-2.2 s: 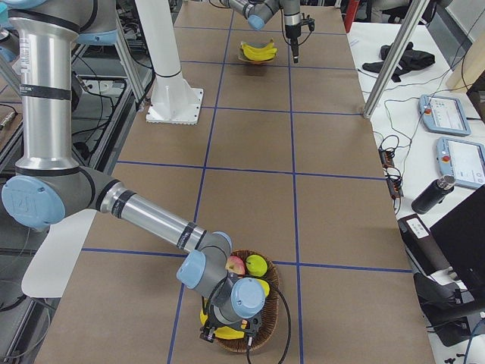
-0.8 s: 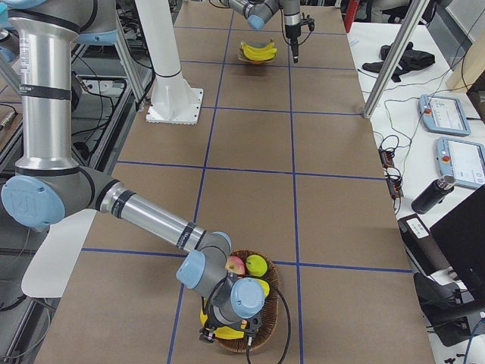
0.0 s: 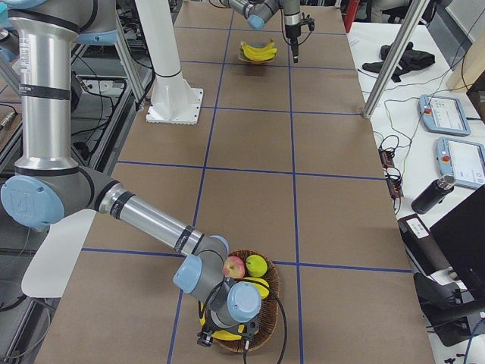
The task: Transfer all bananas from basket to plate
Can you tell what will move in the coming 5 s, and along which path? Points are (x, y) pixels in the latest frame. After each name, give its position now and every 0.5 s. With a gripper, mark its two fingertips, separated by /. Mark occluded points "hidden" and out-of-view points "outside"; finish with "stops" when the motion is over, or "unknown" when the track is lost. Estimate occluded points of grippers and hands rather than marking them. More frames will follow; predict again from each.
yellow banana: (218, 331) (222, 333) (226, 335) (229, 337) (239, 332) (249, 319) (259, 291) (260, 280) (259, 273) (258, 270) (257, 270)
robot's right gripper: (210, 310)/(202, 334) (210, 313)/(204, 329) (216, 312)/(211, 328) (222, 323)/(217, 338) (225, 323)/(220, 338) (240, 307)/(236, 322) (273, 271)/(272, 285) (273, 266)/(271, 279) (269, 265)/(267, 278) (269, 258)/(268, 270) (266, 258)/(264, 271)

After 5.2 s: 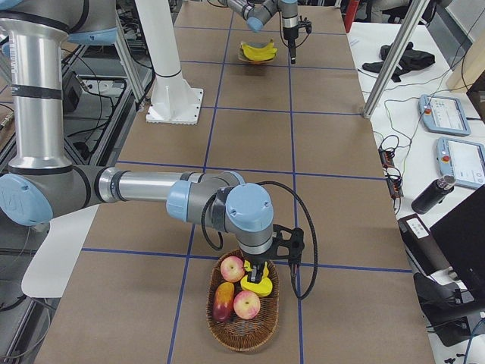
yellow banana: (256, 269) (256, 265) (257, 261) (257, 256) (259, 250) (264, 240) (277, 220) (292, 196) (306, 171) (313, 153) (316, 139)
robot's right gripper: (263, 259)/(261, 272) (258, 261)/(255, 274) (255, 265)/(251, 278) (253, 263)/(248, 276) (254, 256)/(250, 268) (264, 247)/(260, 260) (279, 230)/(275, 242) (297, 207)/(294, 219) (316, 179)/(313, 192) (325, 155)/(322, 167) (330, 138)/(328, 149)

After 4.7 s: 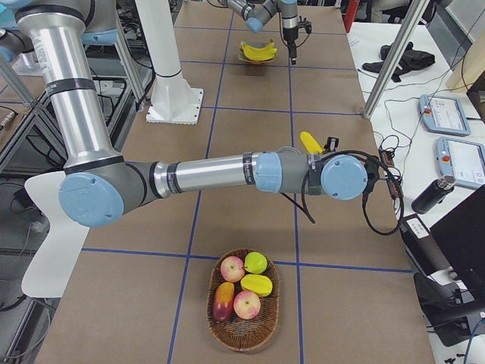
yellow banana: (315, 148) (316, 134) (317, 120) (311, 111) (304, 105) (297, 98) (291, 92) (284, 86) (279, 83) (274, 80) (269, 78)
robot's left gripper: (290, 57)/(293, 64) (289, 60)/(293, 65) (286, 64)/(292, 66) (282, 67)/(289, 66) (279, 66)/(285, 63) (275, 67)/(279, 62) (270, 68)/(273, 62) (272, 68)/(275, 62) (278, 63)/(280, 58) (275, 64)/(276, 58) (272, 66)/(272, 60)
robot's right gripper: (328, 148)/(325, 159) (331, 133)/(330, 144) (330, 120)/(329, 130) (325, 111)/(324, 122) (318, 106)/(317, 116) (311, 101)/(309, 111) (305, 95)/(303, 104) (298, 88)/(296, 97) (292, 86)/(291, 95) (287, 83)/(286, 92) (281, 79)/(280, 88)

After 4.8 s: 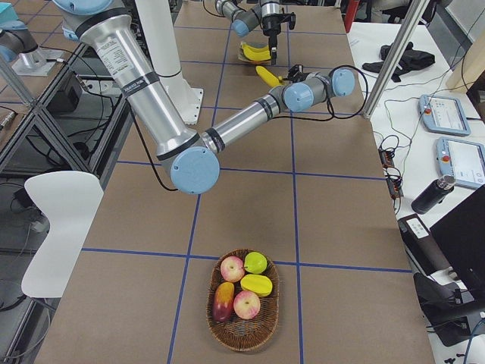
yellow banana: (271, 79) (267, 77) (267, 76) (266, 76) (264, 75) (263, 75) (264, 76) (268, 73) (276, 63) (285, 53) (283, 44)
robot's left gripper: (273, 65)/(273, 59) (267, 69)/(266, 64) (262, 74)/(261, 69) (262, 76)/(262, 72) (260, 80)/(261, 77) (259, 78)/(260, 76) (259, 78)/(260, 76) (264, 77)/(266, 76) (281, 65)/(284, 64) (278, 46)/(281, 46) (265, 29)/(269, 30)
robot's right gripper: (282, 80)/(282, 89) (279, 78)/(278, 87) (279, 78)/(278, 87) (279, 77)/(278, 86) (279, 77)/(278, 86) (279, 76)/(278, 89) (282, 70)/(279, 93) (290, 71)/(287, 95) (310, 95)/(313, 117) (318, 116)/(324, 137) (317, 126)/(321, 146)

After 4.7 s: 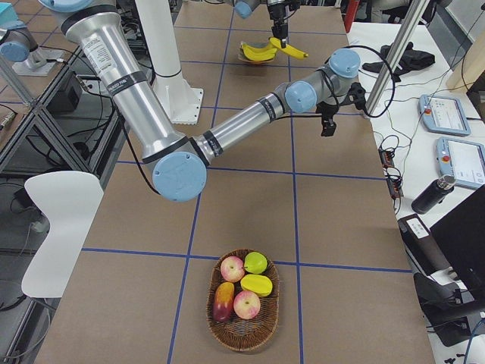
yellow banana: (288, 49) (281, 41) (274, 33) (268, 28) (266, 32) (263, 36) (262, 39) (261, 42) stops
robot's left gripper: (272, 40)/(275, 40) (263, 25)/(266, 26) (258, 22)/(263, 23) (258, 28)/(263, 28) (257, 30)/(262, 31) (253, 34)/(258, 35) (252, 36)/(257, 37) (252, 36)/(258, 38) (249, 34)/(261, 37) (255, 27)/(266, 31) (268, 11)/(273, 18)
robot's right gripper: (318, 121)/(323, 141) (316, 130)/(319, 150) (314, 135)/(316, 156) (312, 136)/(313, 156) (312, 136)/(313, 156) (311, 136)/(313, 156) (311, 136)/(313, 156) (311, 136)/(313, 156) (311, 137)/(312, 157) (311, 147)/(311, 168) (300, 188)/(303, 210)

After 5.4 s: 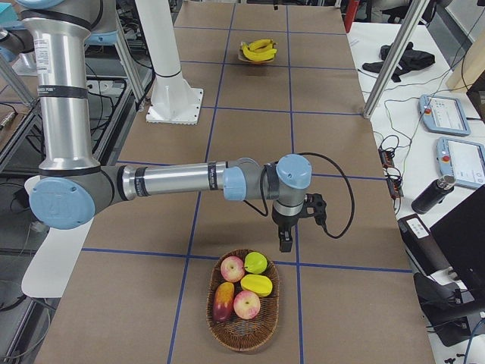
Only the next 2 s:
robot's left gripper: (274, 1)/(275, 10) outside outside stops
robot's right gripper: (281, 221)/(284, 246) (266, 240)/(266, 268) (263, 238)/(262, 266) stops

